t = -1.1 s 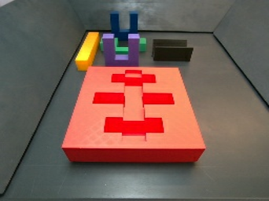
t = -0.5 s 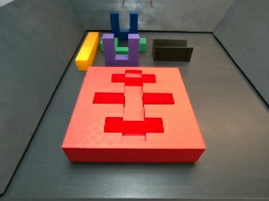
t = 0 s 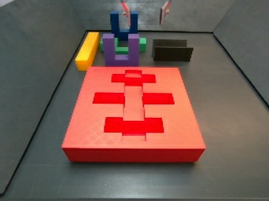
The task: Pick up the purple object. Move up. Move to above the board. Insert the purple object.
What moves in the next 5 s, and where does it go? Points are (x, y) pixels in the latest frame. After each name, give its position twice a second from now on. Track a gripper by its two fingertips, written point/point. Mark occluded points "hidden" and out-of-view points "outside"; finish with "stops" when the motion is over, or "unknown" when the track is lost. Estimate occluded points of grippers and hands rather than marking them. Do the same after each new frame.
purple U-shaped block: (121, 52) (121, 52) (121, 52) (121, 52) (121, 52) (121, 53) (121, 51) (120, 34) (122, 16) (125, 3) (118, 2)
gripper: (160, 23)/(130, 24) (152, 31)/(122, 32) (149, 42)/(120, 43) (148, 43)/(120, 44) (140, 44)/(127, 44) (139, 44)/(126, 45) (139, 44)/(126, 44) (139, 26)/(125, 27) outside outside outside

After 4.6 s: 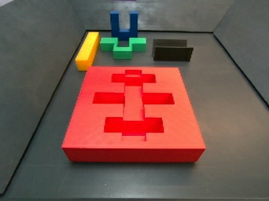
purple U-shaped block: (125, 0) (116, 2) (114, 16) (125, 47) (136, 78) (141, 99) (133, 104) (136, 106) (137, 104) (136, 104) (134, 108)
gripper: outside outside outside (166, 17)/(138, 18) (175, 63)/(147, 64) (184, 88)/(157, 90) (168, 91)/(143, 92) (173, 93)/(147, 94) (174, 92)/(149, 93) (172, 90)/(147, 91) (167, 97)/(143, 98)

